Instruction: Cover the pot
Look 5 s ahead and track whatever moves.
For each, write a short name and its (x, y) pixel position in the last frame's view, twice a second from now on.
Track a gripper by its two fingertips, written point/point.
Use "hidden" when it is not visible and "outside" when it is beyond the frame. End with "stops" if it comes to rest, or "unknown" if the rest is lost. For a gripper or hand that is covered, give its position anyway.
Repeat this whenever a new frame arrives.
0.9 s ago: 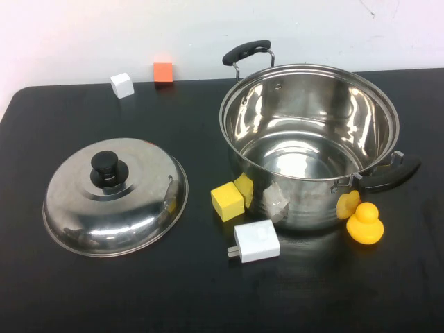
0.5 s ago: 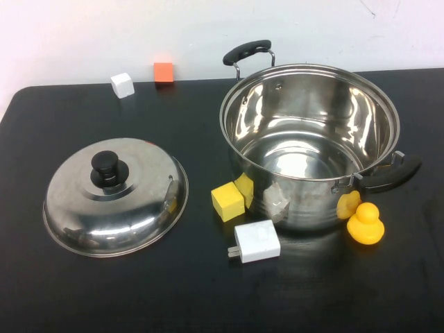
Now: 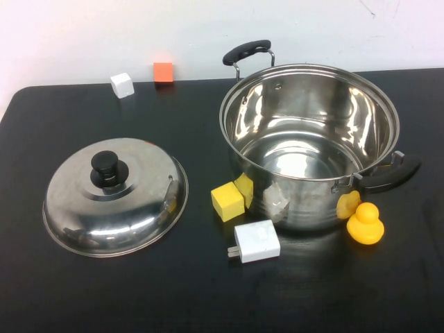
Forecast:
steel pot lid with black knob: (115, 196) (115, 196) (115, 196) (115, 196) (115, 196) (115, 196) (112, 145) (108, 60) (276, 59) (305, 112) (310, 114)
robot's left gripper: outside outside outside outside outside (79, 134)/(114, 139) (97, 155)/(117, 157) (70, 6)/(94, 4) outside (307, 56)/(329, 66) (315, 61)/(336, 71)

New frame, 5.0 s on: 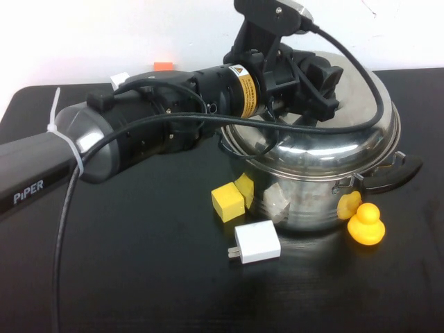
robot's left gripper: (315, 61)/(336, 71) (317, 69)/(338, 79) (317, 71)/(338, 81) (285, 2)/(324, 25) outside (32, 80)/(32, 80) (30, 204)/(30, 204) (45, 265)/(45, 265) outside outside outside

